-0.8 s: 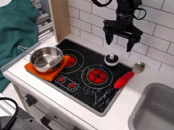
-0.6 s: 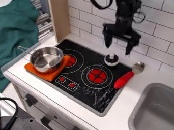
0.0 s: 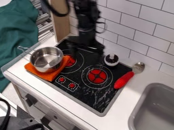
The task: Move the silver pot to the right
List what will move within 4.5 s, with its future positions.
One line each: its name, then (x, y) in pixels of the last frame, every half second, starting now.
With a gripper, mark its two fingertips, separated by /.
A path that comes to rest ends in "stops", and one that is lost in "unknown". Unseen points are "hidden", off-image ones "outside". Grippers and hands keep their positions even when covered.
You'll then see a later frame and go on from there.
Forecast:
silver pot: (46, 59) (46, 59) (46, 59) (46, 59) (42, 63) (48, 61) (63, 52) (71, 61) stops
orange cloth: (47, 66) (47, 66) (47, 66) (47, 66) (47, 67) (49, 66) (52, 65) stops
black robot gripper: (73, 57)/(95, 63) (57, 62)/(77, 67) (48, 66)/(65, 70) (49, 67)/(62, 70) (55, 67)/(60, 68) (60, 62)/(64, 64) (70, 46)/(73, 48) (84, 40)/(87, 42) (87, 45)/(95, 50) (84, 49)/(101, 56)

